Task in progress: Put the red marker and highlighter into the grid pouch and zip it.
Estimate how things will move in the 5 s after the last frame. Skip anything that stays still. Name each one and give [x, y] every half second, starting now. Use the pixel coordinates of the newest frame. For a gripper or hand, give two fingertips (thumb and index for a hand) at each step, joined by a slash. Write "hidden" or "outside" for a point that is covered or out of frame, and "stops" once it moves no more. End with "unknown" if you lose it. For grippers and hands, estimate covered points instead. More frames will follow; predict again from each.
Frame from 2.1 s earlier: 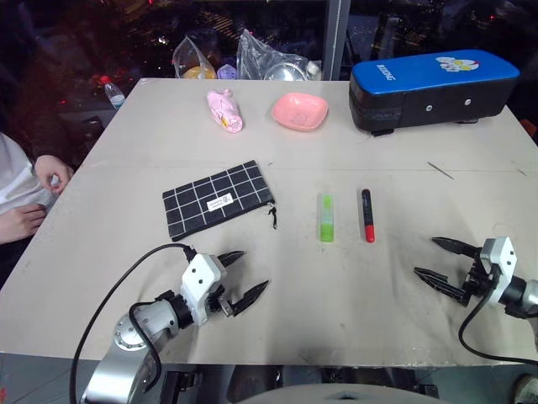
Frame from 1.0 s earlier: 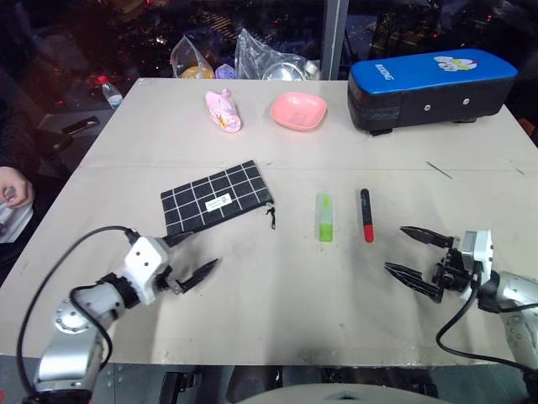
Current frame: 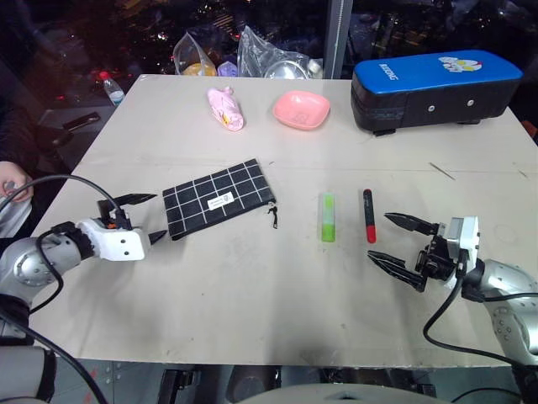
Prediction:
black grid pouch: [219, 200] [236, 190] [259, 177] [269, 169] [271, 168] [283, 166] [299, 167] [301, 170] stops
left gripper: [157, 195]/[167, 231] [192, 184]/[203, 220] [230, 173]/[242, 210] [248, 167]/[257, 193] [267, 171]/[270, 175] [275, 171]/[276, 174] [282, 173]/[283, 175] [285, 176]/[286, 179] [289, 181]/[290, 183] [292, 184]/[293, 186] [293, 181]/[295, 183]
right gripper: [367, 252]/[384, 215] [368, 252]/[385, 215] [368, 251]/[387, 215] [368, 247]/[388, 212] [368, 244]/[388, 209] [363, 219]/[387, 189] [356, 186]/[386, 164] [351, 171]/[372, 158] [348, 162]/[359, 155] [344, 156]/[347, 153] [332, 160]/[334, 157]
hand on the right: [5, 195]/[13, 199] [3, 195]/[9, 200] [0, 195]/[4, 200] [0, 200]/[4, 207] [0, 206]/[3, 214] [0, 207]/[2, 214] [0, 206]/[2, 212] [0, 204]/[2, 211] [0, 202]/[3, 209] stops

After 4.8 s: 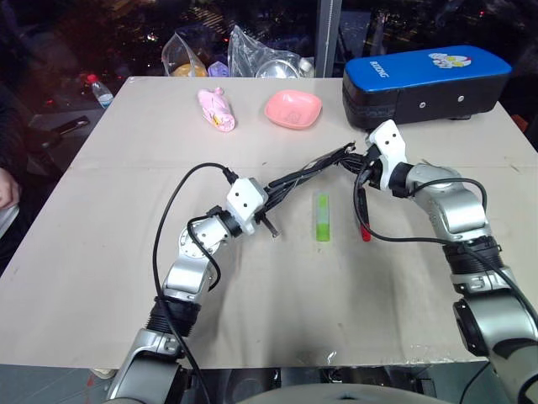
black grid pouch: [304, 173] [304, 170] [304, 167] [304, 166] [303, 166] [298, 166] [295, 166] [297, 168] [302, 169] [303, 169] [315, 171]
red and black marker: [364, 215] [364, 215] [364, 215] [365, 215] [366, 215] [364, 214] [362, 210] [372, 184] [368, 160] [369, 150] [350, 161]
left gripper: [292, 183]/[293, 185] [295, 178]/[297, 180] [295, 174]/[297, 177] [293, 174]/[294, 176] [290, 173]/[292, 175] [283, 172]/[285, 175] [280, 172]/[282, 174] [283, 174]/[284, 176] [288, 176]/[290, 179] [290, 177]/[292, 179] [300, 179]/[302, 181]
right gripper: [338, 160]/[340, 157] [324, 161]/[325, 157] [306, 165]/[308, 162] [311, 181]/[316, 170] [316, 198]/[324, 179] [339, 223]/[355, 208] [362, 232]/[373, 225] [384, 197]/[389, 189] [386, 167]/[388, 156] [387, 157]/[390, 145] [370, 164]/[371, 151]
hand on the right: [0, 199]/[3, 206] [0, 199]/[3, 206] [0, 199]/[3, 205] [0, 197]/[3, 204] [0, 195]/[3, 202] [0, 195]/[3, 202] [0, 195]/[3, 201] [0, 199]/[3, 205] [0, 207]/[3, 214] stops

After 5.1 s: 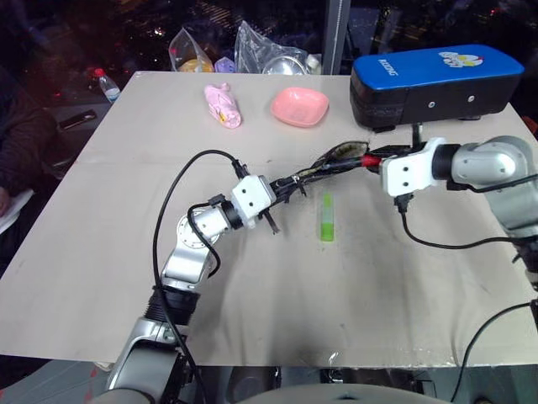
black grid pouch: [318, 171] [319, 175] [311, 173] [290, 164] [285, 159] [300, 164] [315, 168] [325, 172] [337, 174] stops
green highlighter: [326, 218] [326, 218] [326, 218] [327, 218] [335, 213] [354, 184] [374, 156] [362, 161] [342, 173] hidden hidden
left gripper: [303, 179]/[304, 182] [301, 178]/[303, 180] [286, 174]/[287, 177] [264, 163]/[266, 165] [266, 163]/[268, 165] [282, 169]/[283, 171] [297, 175]/[299, 177] [307, 179]/[308, 181] [318, 183]/[320, 186] [316, 181]/[317, 183] [314, 179]/[315, 182]
right gripper: [366, 167]/[367, 153] [346, 179]/[348, 141] [336, 184]/[348, 134] [310, 229]/[336, 206] [319, 225]/[339, 214] [352, 194]/[363, 179] [385, 163]/[388, 145] [375, 167]/[376, 142] [354, 180]/[355, 143] [338, 208]/[349, 173] [312, 206]/[327, 175]
hand on the right: [0, 209]/[1, 215] [0, 206]/[2, 213] [0, 205]/[2, 211] [0, 204]/[2, 211] [0, 200]/[3, 207] [0, 197]/[3, 203] [0, 193]/[3, 199] [0, 190]/[3, 196] [0, 187]/[3, 193] stops

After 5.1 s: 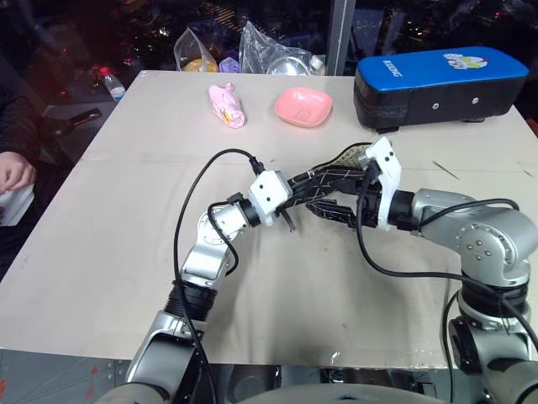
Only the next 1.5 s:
right gripper: [306, 205]/[322, 174] [303, 187]/[310, 174] [327, 173]/[329, 169] [374, 159]/[377, 155]
hand on the right: [0, 184]/[4, 189] [0, 185]/[3, 191] [0, 184]/[4, 189] [0, 197]/[3, 203]

